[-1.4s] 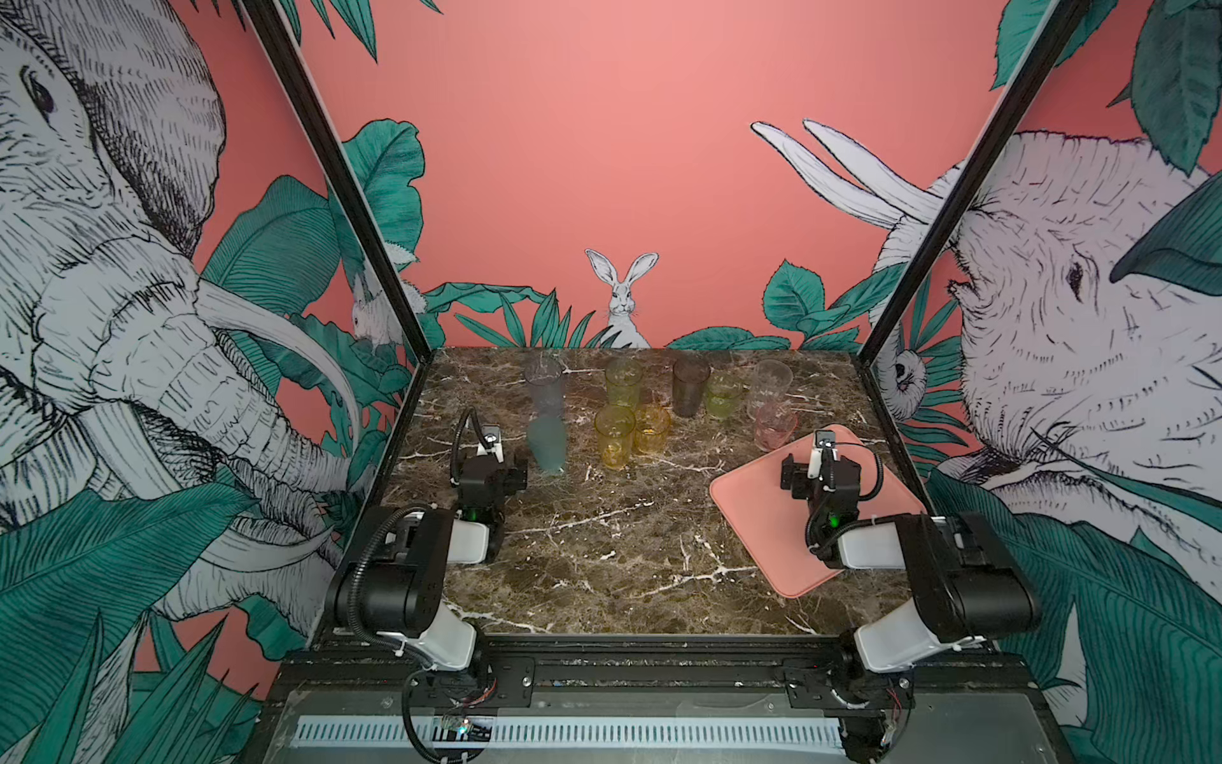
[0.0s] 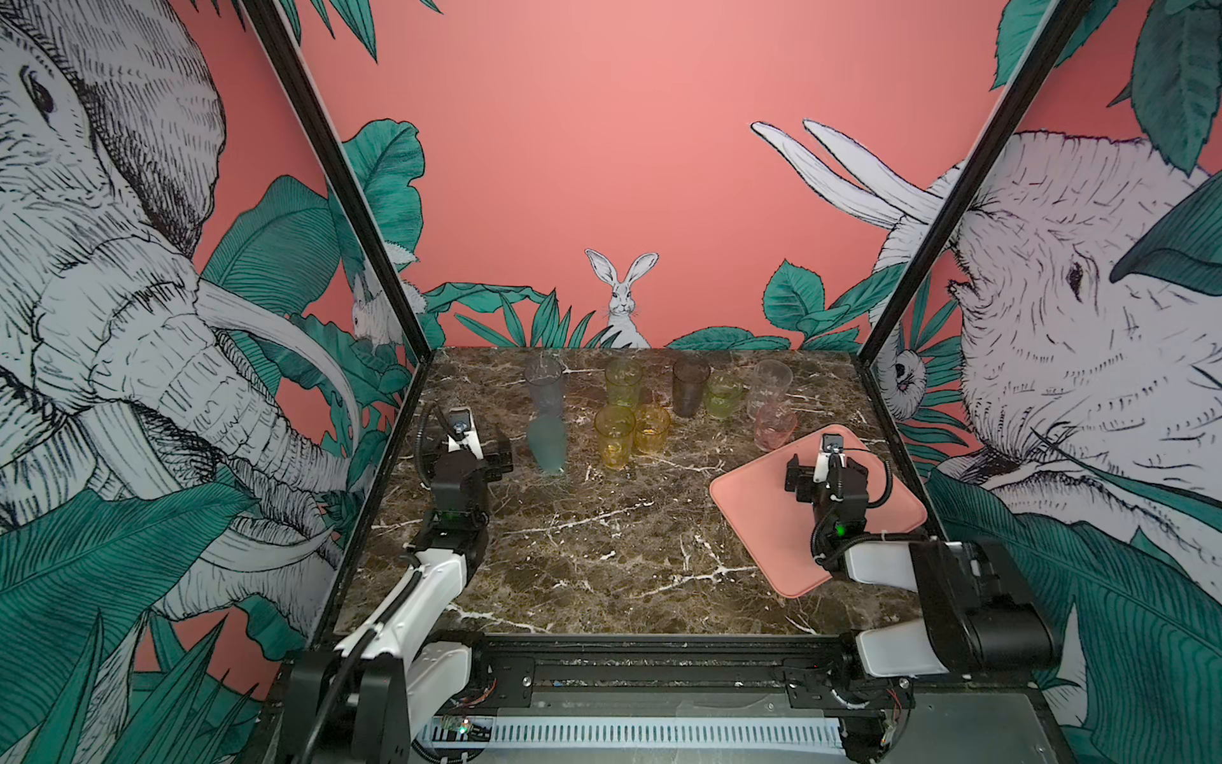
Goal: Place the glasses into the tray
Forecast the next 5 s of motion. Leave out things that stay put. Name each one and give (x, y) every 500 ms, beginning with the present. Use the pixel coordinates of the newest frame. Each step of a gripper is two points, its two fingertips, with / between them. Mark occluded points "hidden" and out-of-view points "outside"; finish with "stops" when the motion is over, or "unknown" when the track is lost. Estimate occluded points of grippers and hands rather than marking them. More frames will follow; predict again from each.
pink tray: (815, 508) (815, 508) (815, 508) (815, 508) (815, 508) (815, 508) (815, 508) (815, 508) (815, 508) (810, 526) (782, 554)
robot's left gripper: (443, 436)/(496, 430) (461, 430)/(517, 420) (569, 423)/(622, 430) (659, 464)/(708, 479) (703, 496)/(750, 510) (711, 512)/(758, 527) (714, 520)/(755, 534) (726, 526)/(748, 533) (730, 529)/(744, 533) (720, 529)/(730, 531) (681, 526)/(684, 526)
robot's right gripper: (795, 454)/(842, 458) (838, 411)/(885, 433) (809, 409)/(852, 427) (800, 415)/(841, 433) (799, 430)/(839, 452) (798, 436)/(833, 462) stops

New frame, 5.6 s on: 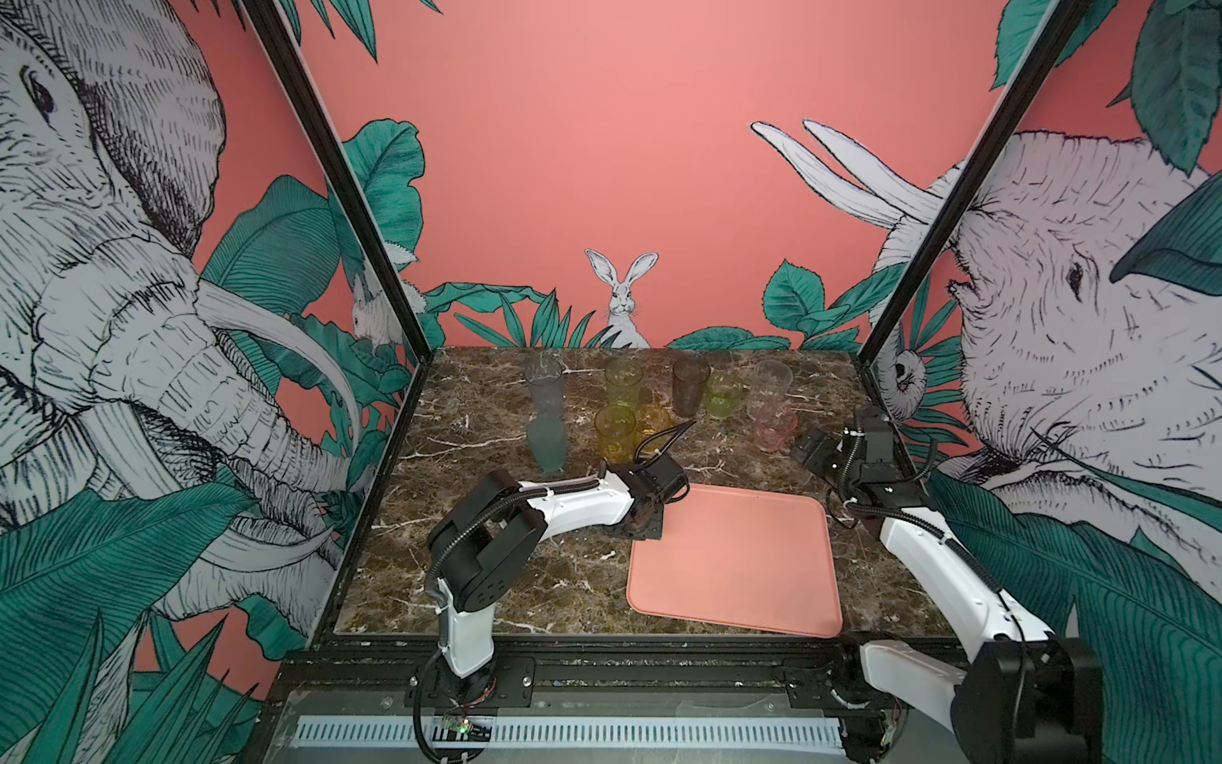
pink tray: (733, 556) (690, 550) (666, 545) stops
robot's left gripper: (634, 527)/(636, 527) (590, 528)/(592, 528) (564, 526)/(566, 526) (560, 530)/(563, 530) (542, 515)/(565, 514) (514, 458)/(549, 452) (498, 401)/(533, 392) (500, 385)/(533, 376) (513, 384)/(535, 377) (523, 386)/(532, 383) (523, 383)/(527, 382)
robot's right gripper: (799, 434)/(834, 461) (798, 435)/(833, 461) (796, 434)/(831, 460) (795, 435)/(829, 462) (789, 436)/(822, 461) (747, 447)/(776, 462) (709, 456)/(740, 460) (703, 451)/(736, 454) (699, 456)/(732, 459) (688, 464)/(719, 466) (687, 463)/(719, 466)

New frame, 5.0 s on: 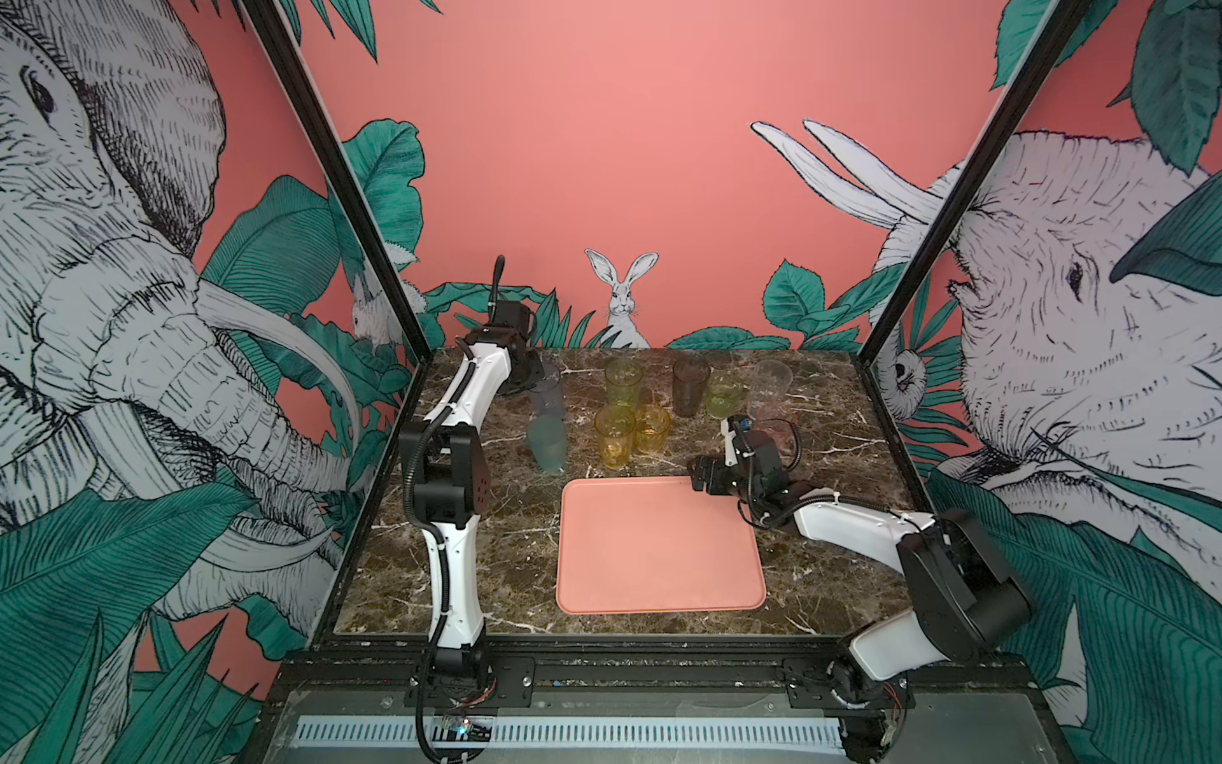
tall clear bluish glass: (544, 386) (542, 384) (529, 369) (533, 394) (537, 419) (546, 447) (577, 462) (580, 472) (585, 477) stops
robot's left gripper: (523, 383)/(527, 382) (521, 384)/(524, 383) (501, 365)/(504, 364) (477, 369)/(481, 368) (473, 399)/(477, 398) (519, 438)/(522, 438) (548, 453)/(551, 453) (557, 460)/(560, 460) (564, 462)/(567, 462) stops

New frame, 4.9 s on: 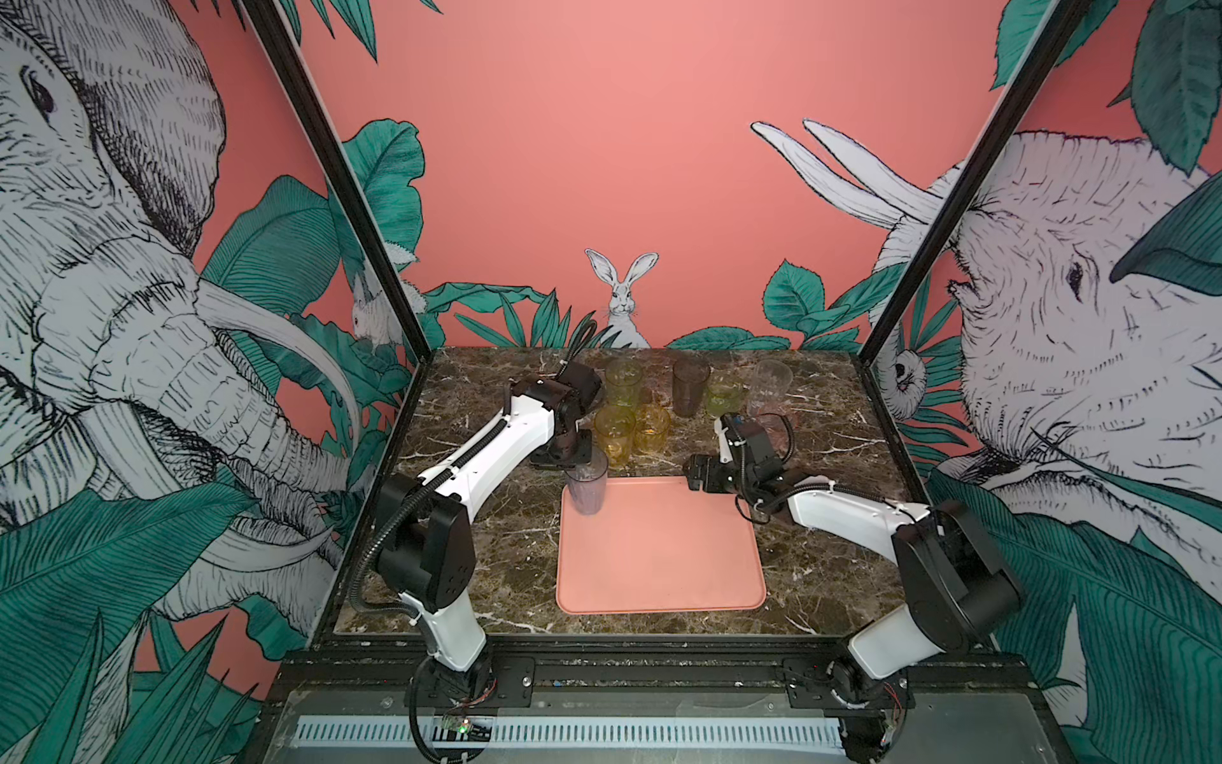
robot's left gripper: (565, 467)/(569, 467) (558, 466)/(577, 467) (554, 436)/(585, 437) (563, 409)/(595, 410) (576, 409)/(607, 410) (581, 417)/(610, 419) (592, 417)/(609, 418) (596, 419)/(607, 420) stops

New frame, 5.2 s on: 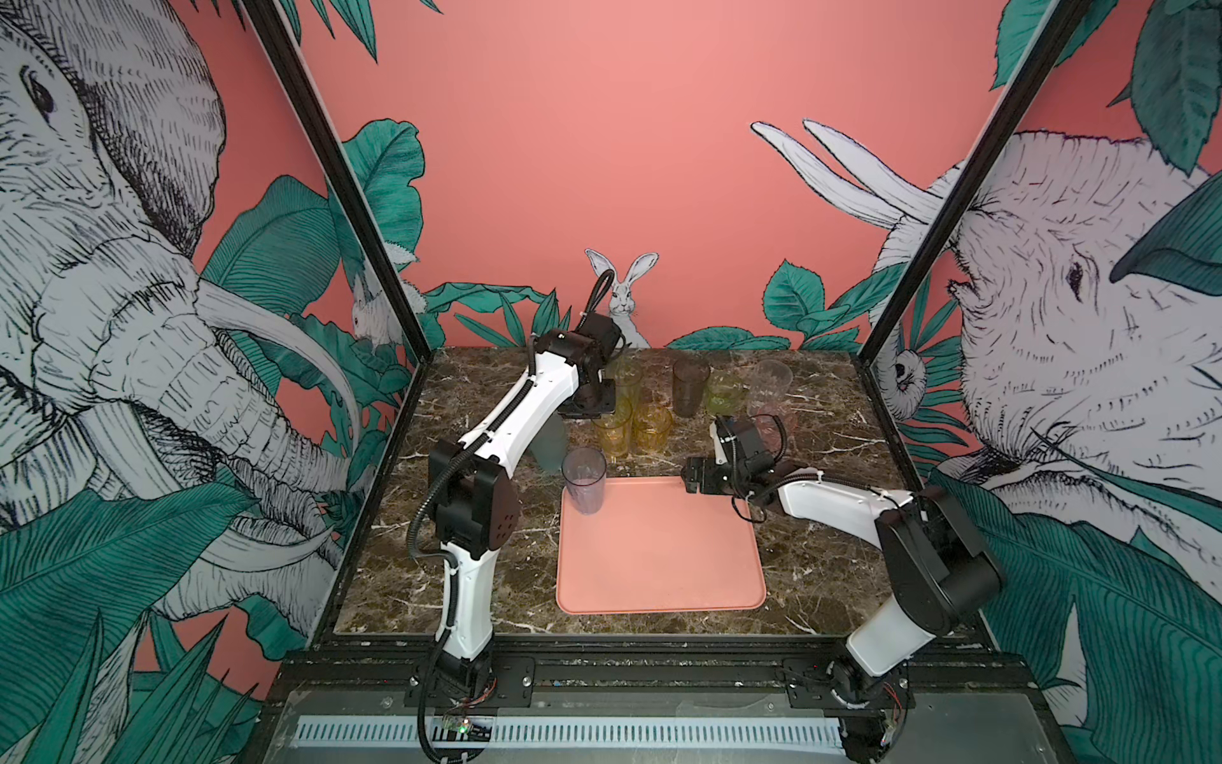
tall yellow glass: (615, 426) (621, 419) (637, 426) (637, 457) (620, 498) (608, 513) (595, 521) stops
robot's left gripper: (592, 414)/(595, 414) (595, 407)/(598, 407) (614, 415)/(617, 415) (618, 442)/(622, 443) (596, 485)/(600, 485) (584, 498)/(587, 498) (571, 509)/(574, 510) stops

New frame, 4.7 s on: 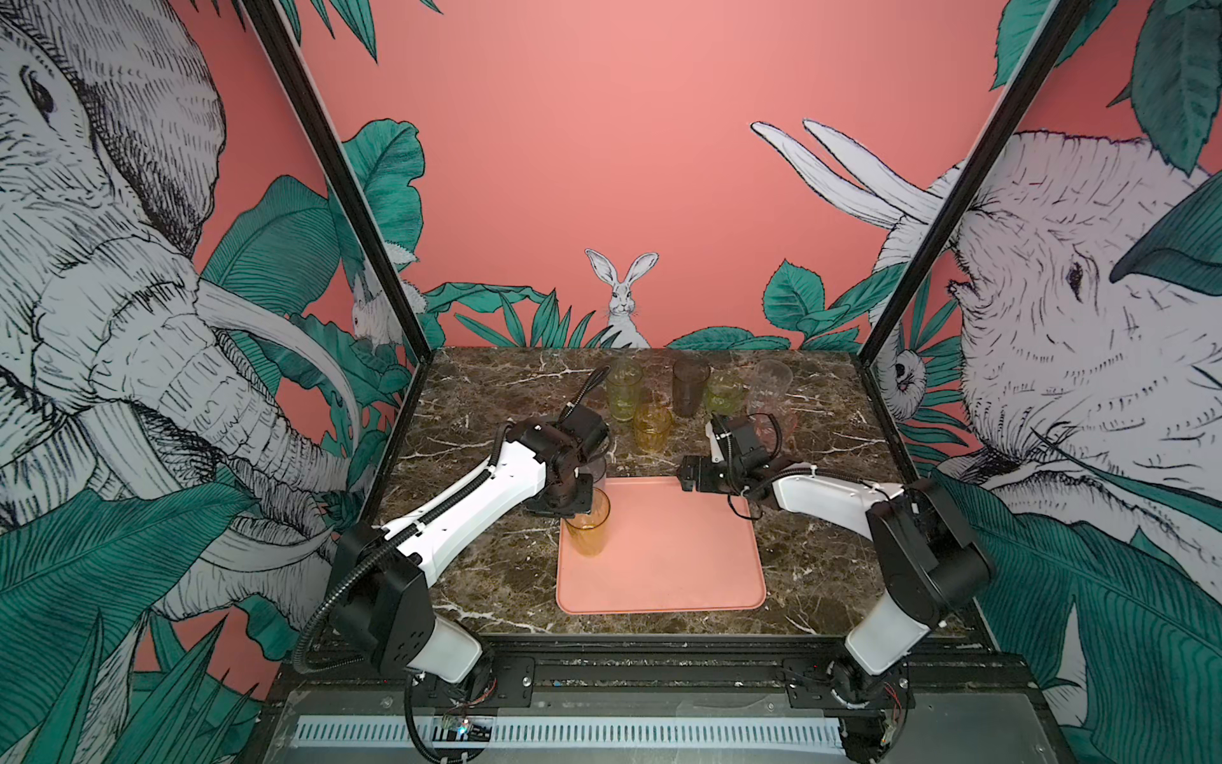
robot's left gripper: (564, 511)/(567, 511) (562, 513)/(566, 513) (561, 512)/(566, 513) (554, 511)/(572, 511) (550, 486)/(576, 487) (561, 446)/(590, 447) (569, 415)/(600, 415) (575, 391)/(606, 388) (580, 382)/(614, 377) stops

